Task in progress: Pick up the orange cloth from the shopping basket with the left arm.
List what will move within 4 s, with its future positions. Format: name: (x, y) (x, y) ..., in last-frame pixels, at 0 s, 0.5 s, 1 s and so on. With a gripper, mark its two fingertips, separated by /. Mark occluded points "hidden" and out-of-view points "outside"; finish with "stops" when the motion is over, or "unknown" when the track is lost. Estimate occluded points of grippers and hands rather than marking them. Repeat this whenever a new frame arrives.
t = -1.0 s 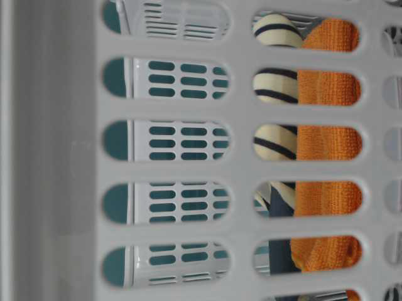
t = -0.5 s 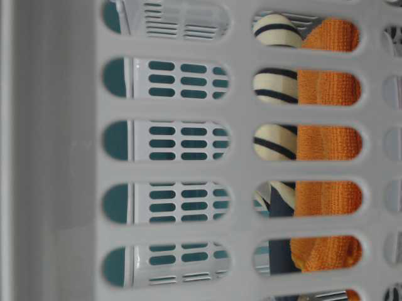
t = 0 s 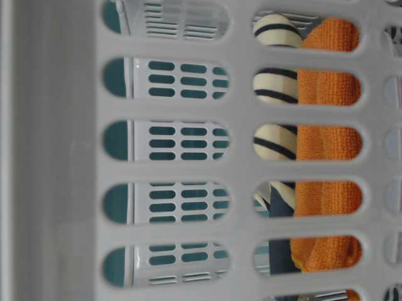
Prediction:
orange cloth: (330, 154) (330, 154) (330, 154) (332, 154) (334, 154) (252, 163) hidden hidden hidden
gripper: outside (168, 147)/(167, 163) (284, 146)/(279, 163) (336, 145)/(329, 162) (367, 144)/(358, 161) (274, 159)/(269, 171) outside outside outside

